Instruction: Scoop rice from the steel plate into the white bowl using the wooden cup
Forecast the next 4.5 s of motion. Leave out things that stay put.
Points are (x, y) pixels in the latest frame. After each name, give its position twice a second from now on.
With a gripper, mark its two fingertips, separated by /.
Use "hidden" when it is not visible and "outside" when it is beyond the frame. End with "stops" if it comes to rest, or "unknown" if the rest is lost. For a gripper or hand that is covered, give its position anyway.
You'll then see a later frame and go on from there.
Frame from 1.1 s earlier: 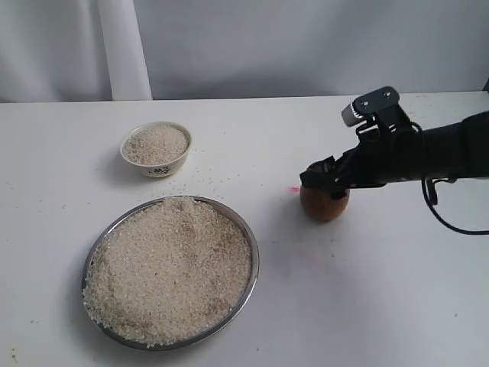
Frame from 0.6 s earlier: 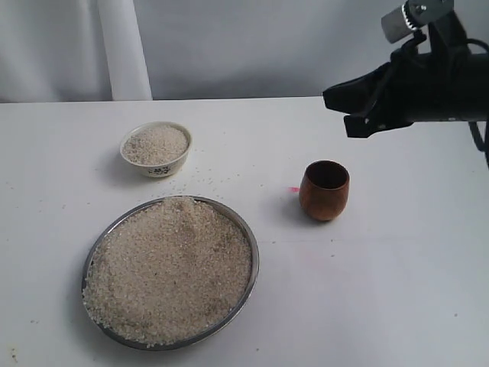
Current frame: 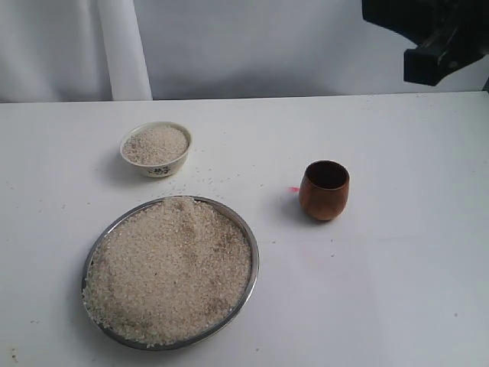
robot's right gripper: (369, 2)/(369, 2) (370, 0)/(370, 0) outside outside outside outside stops

